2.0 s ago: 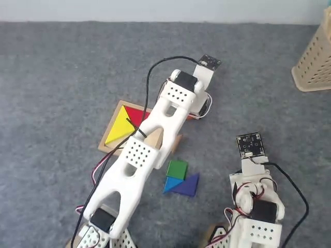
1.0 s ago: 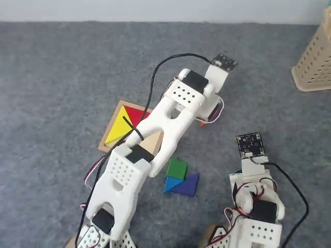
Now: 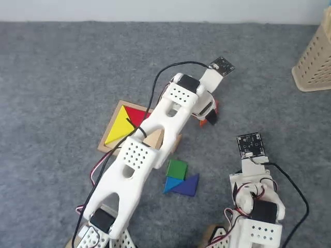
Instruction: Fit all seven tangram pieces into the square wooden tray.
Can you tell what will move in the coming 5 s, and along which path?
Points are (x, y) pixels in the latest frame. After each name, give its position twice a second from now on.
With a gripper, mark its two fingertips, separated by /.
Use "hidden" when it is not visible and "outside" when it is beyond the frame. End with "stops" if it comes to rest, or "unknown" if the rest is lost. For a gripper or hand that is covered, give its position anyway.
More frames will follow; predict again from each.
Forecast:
orange parallelogram: (208, 114) (206, 113) (204, 113) (204, 113) (203, 114) (200, 117) (200, 118) (188, 132) (174, 143) (147, 140) (140, 137)
small tan triangle: (175, 142) (175, 142) (175, 142) (175, 142) (175, 142) (175, 142) (175, 142) (174, 145) (173, 148) stops
left gripper: (197, 110)/(213, 123) (197, 107)/(206, 116) (195, 108)/(206, 116) (189, 114)/(200, 121) (194, 101)/(210, 107) (192, 113)/(205, 125) (193, 115)/(204, 124) (183, 128)/(193, 138) (169, 138)/(180, 148) (141, 135)/(152, 145) (134, 133)/(146, 143)

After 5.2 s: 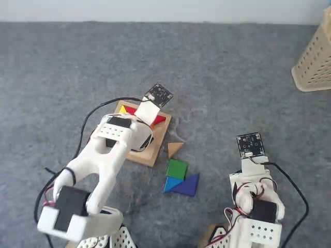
orange parallelogram: (143, 135) (151, 137) (167, 145) (166, 146) (155, 144) (148, 142) stops
square wooden tray: (136, 133) (137, 133) (153, 138) (153, 138) (150, 137) stops
large yellow triangle: (121, 127) (122, 127) (139, 129) (139, 129) (136, 129) stops
large red triangle: (142, 118) (142, 118) (160, 123) (160, 123) (157, 123) stops
small tan triangle: (174, 148) (174, 148) (184, 149) stops
left gripper: (137, 132)/(148, 142) (144, 133)/(155, 143) (161, 140)/(172, 150) (160, 141)/(170, 152) (144, 141)/(154, 152) (131, 139)/(141, 149) (132, 134)/(146, 141) (139, 138)/(152, 145) stops

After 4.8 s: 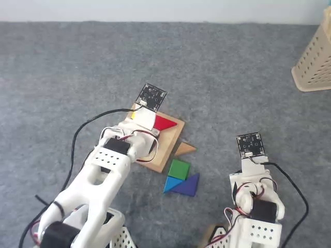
left gripper: (141, 138)/(153, 144) (141, 139)/(154, 145) (140, 139)/(152, 145) (140, 140)/(152, 145) (140, 140)/(153, 146) (141, 143)/(153, 151) (137, 146)/(149, 155) (132, 145)/(145, 152) (136, 141)/(150, 147) (137, 141)/(151, 147) (134, 139)/(148, 145)

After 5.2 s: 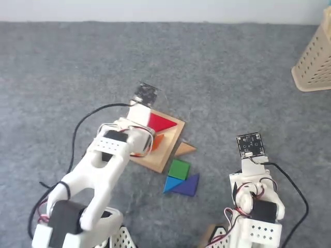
orange parallelogram: (150, 145) (146, 154) (133, 150) stops
left gripper: (133, 138)/(147, 144) (142, 149)/(154, 157) (129, 146)/(142, 154) (129, 147)/(142, 155) (145, 153)/(158, 162) (166, 160)/(180, 171) (170, 161)/(184, 172) (170, 161)/(183, 171) (166, 154)/(180, 165) (158, 151)/(171, 161) (149, 148)/(162, 159)

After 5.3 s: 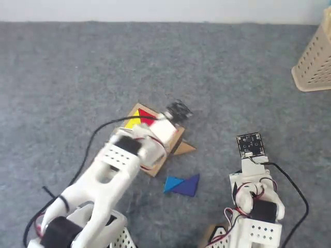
left gripper: (143, 146)/(156, 157) (137, 143)/(150, 154) (130, 140)/(143, 150) (138, 146)/(152, 156) (160, 156)/(171, 169) (167, 157)/(178, 172) (171, 147)/(182, 162) (177, 142)/(187, 156) (180, 142)/(189, 154) (180, 142)/(188, 151) (161, 144)/(168, 152)

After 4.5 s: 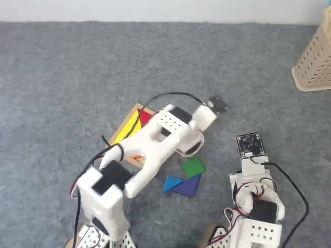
small tan triangle: hidden hidden hidden hidden (129, 140) (129, 140) (129, 140) (134, 142) (139, 144) (141, 145) (144, 147)
left gripper: (180, 142)/(188, 151) (161, 144)/(168, 152) (131, 143)/(138, 151) (120, 143)/(128, 151) (118, 141)/(128, 149) (110, 138)/(123, 142) (108, 138)/(121, 140) (120, 139)/(132, 142) (129, 141)/(140, 146) (130, 145)/(141, 151) (132, 149)/(142, 156)

